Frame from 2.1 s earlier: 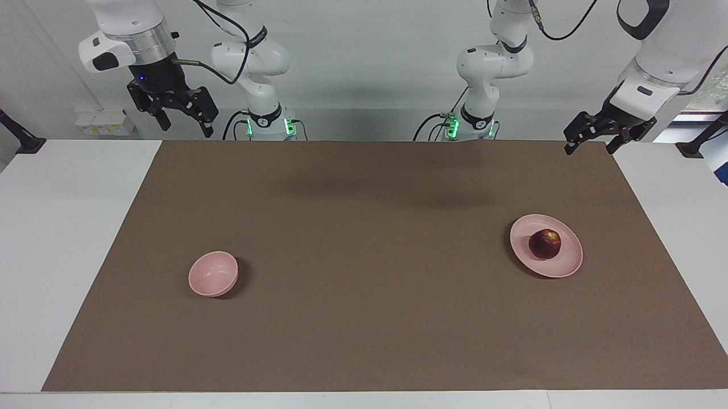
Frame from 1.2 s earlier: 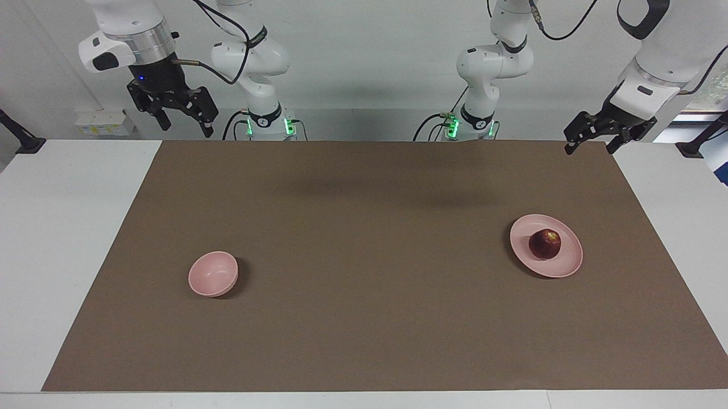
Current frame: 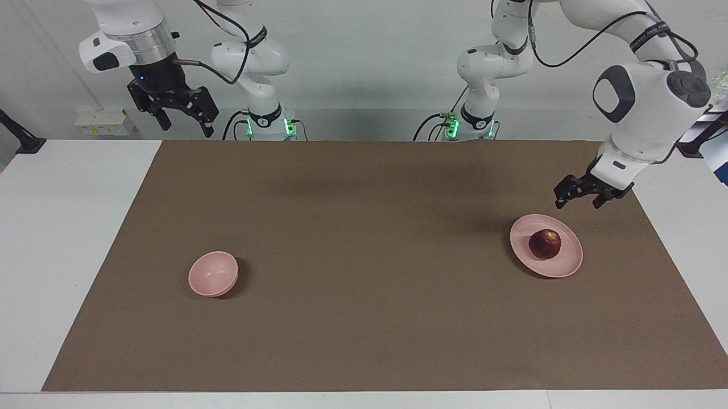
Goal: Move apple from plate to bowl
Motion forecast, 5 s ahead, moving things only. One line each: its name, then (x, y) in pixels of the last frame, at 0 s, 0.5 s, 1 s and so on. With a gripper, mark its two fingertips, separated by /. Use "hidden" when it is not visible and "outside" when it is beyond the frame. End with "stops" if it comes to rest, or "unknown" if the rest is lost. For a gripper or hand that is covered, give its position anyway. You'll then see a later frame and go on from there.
dark red apple: (545, 243) (545, 243) (545, 243) (545, 243) (547, 240) (512, 235) (456, 217) (405, 194) (354, 174) (319, 153) (297, 132)
robot's left gripper: (560, 207)/(595, 206) (540, 235)/(571, 234) (531, 246)/(562, 245) (531, 253)/(555, 252) (539, 251)/(560, 245) (511, 248)/(528, 239) (448, 231)/(464, 223) (399, 210)/(413, 199) (347, 189)/(358, 176) (315, 168)/(321, 150) (290, 148)/(292, 127)
robot's right gripper: (169, 127)/(209, 134) (170, 127)/(209, 134) (167, 125)/(206, 132) (167, 124)/(207, 131) (181, 125)/(219, 128) (188, 129)/(224, 128) (194, 130)/(229, 125) (201, 138)/(230, 127) (216, 145)/(241, 126) (228, 143)/(245, 117) (248, 146)/(259, 119)

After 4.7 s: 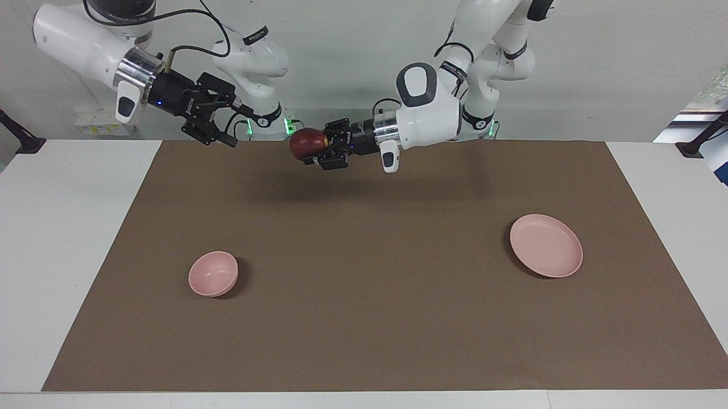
dark red apple: (307, 144) (291, 125) (284, 119) (279, 117) (276, 116) (274, 116) (274, 116) (269, 121) (261, 131) (250, 151) (225, 175)
robot's left gripper: (302, 160)/(305, 140) (286, 142)/(288, 121) (279, 136)/(279, 115) (277, 137)/(277, 116) (270, 133)/(269, 111) (270, 133)/(269, 112) (269, 133)/(268, 112) (272, 135)/(270, 108) (290, 160)/(284, 135) (308, 180)/(302, 157) (317, 185)/(314, 166)
robot's right gripper: (238, 143)/(253, 116) (256, 150)/(264, 122) (269, 148)/(271, 117) (272, 141)/(273, 108) (273, 140)/(274, 108) (278, 137)/(278, 107) (280, 136)/(280, 111) (276, 137)/(276, 113) (263, 152)/(267, 131) (242, 176)/(254, 161) (215, 195)/(234, 190)

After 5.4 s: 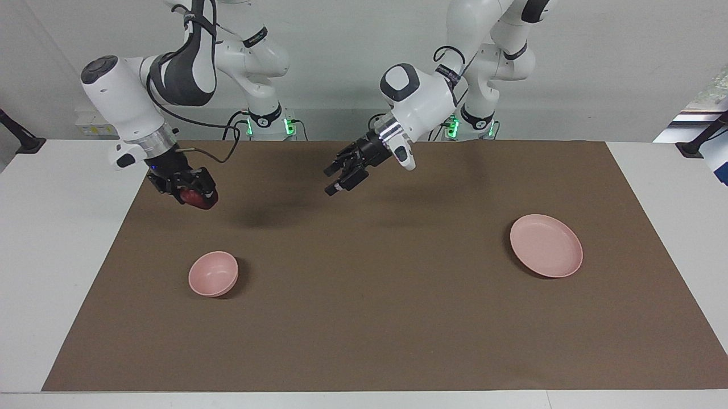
dark red apple: (199, 194) (176, 218) (175, 243) (192, 259) (205, 265) (205, 269) (210, 273) (215, 273) stops
robot's left gripper: (327, 193)/(324, 175) (347, 207)/(350, 191) (378, 219)/(388, 202) (414, 228)/(429, 210) (447, 239)/(466, 221) (483, 237)/(507, 224) (514, 222)/(548, 217) (539, 203)/(577, 201) (545, 203)/(583, 201) (546, 197)/(584, 195) (551, 165)/(592, 164)
robot's right gripper: (187, 202)/(212, 202) (155, 226)/(184, 229) (164, 247)/(195, 251) (174, 265)/(205, 267) (189, 270)/(220, 272) (189, 279)/(219, 281) (190, 279)/(220, 281) (188, 276)/(223, 279) (178, 240)/(214, 246) (166, 166)/(202, 175) (166, 139)/(202, 148)

